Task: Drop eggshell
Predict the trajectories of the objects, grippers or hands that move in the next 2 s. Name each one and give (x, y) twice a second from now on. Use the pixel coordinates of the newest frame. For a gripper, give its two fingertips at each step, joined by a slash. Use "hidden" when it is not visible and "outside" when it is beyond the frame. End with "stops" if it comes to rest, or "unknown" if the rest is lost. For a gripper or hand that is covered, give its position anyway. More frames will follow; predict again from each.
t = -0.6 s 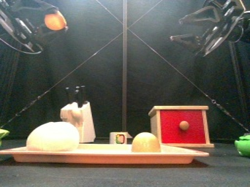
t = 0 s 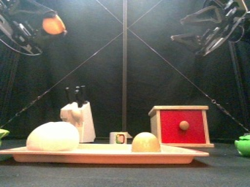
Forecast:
hollow orange eggshell half: (54, 24) (84, 53) (112, 82) (108, 120) (118, 137)
rounded tan eggshell half: (146, 144) (146, 144) (146, 144) (156, 144) (162, 144)
robot's left gripper: (60, 31)/(44, 9) (82, 53)/(69, 34) (115, 81)/(105, 69) (123, 91)/(116, 80) (124, 86)/(117, 74)

